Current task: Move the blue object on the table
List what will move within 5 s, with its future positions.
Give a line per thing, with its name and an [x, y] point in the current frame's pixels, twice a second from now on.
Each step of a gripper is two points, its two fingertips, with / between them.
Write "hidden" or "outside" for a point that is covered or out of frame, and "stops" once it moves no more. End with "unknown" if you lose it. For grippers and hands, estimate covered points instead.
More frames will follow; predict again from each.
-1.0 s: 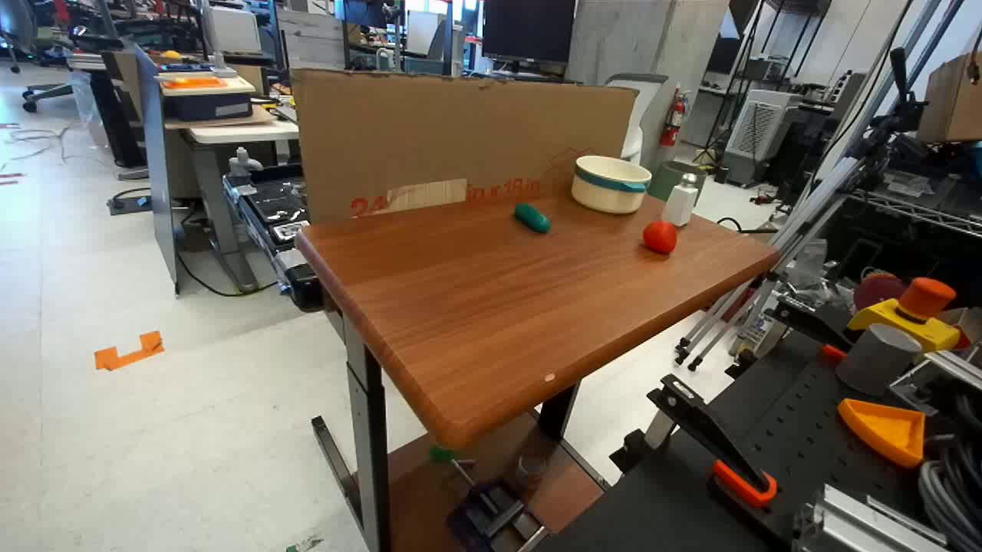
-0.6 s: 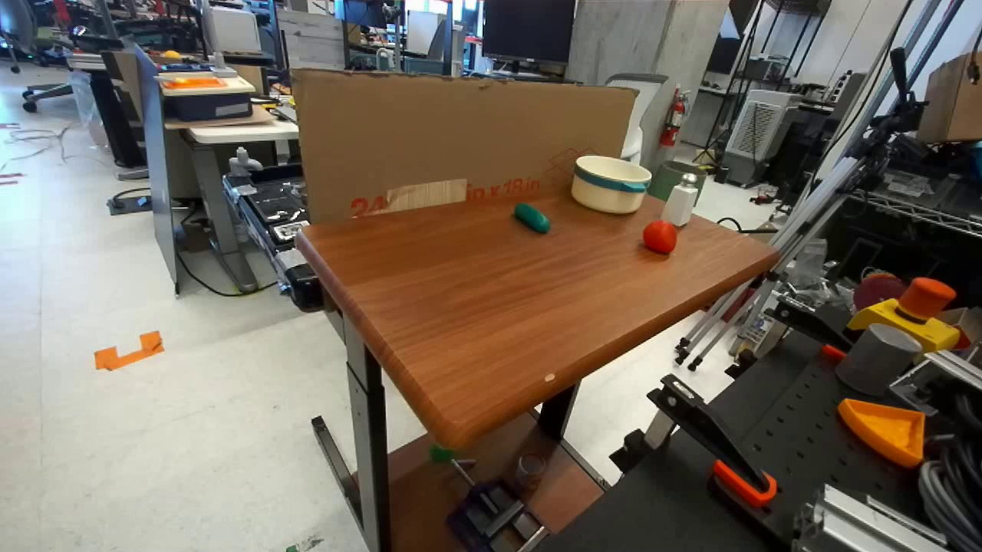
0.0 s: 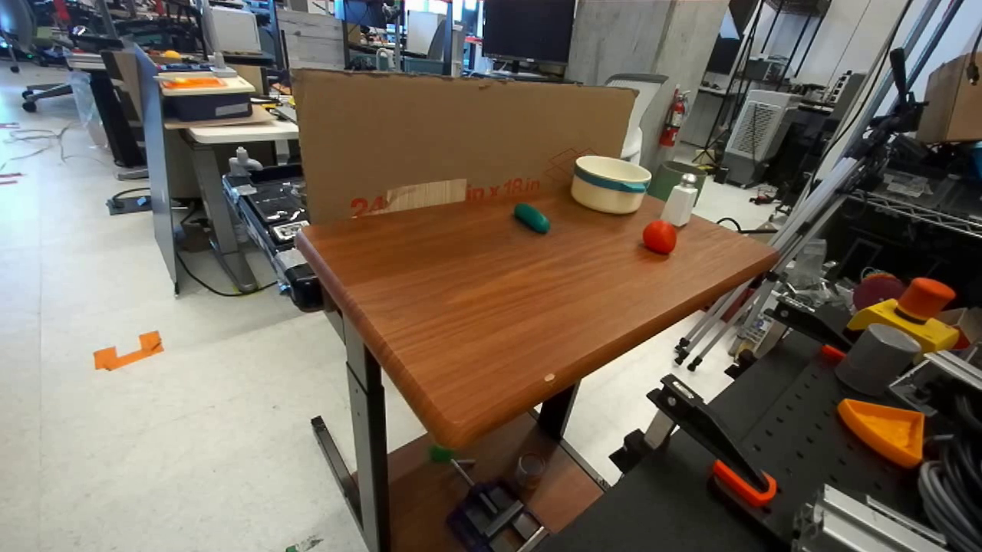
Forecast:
teal oblong toy: [531, 218] [531, 218] [531, 218] [531, 218] [531, 218] [530, 218] [524, 217] [500, 224] [466, 253] [460, 281] [466, 289]
gripper: outside [578, 67]/[507, 51] [534, 144]/[471, 138] [532, 181]/[475, 179] [559, 198]/[507, 201] [549, 222]/[496, 227] [532, 225]/[502, 227] [512, 227]/[492, 229] [463, 269]/[439, 271] [461, 290]/[437, 292] [490, 299]/[443, 306]

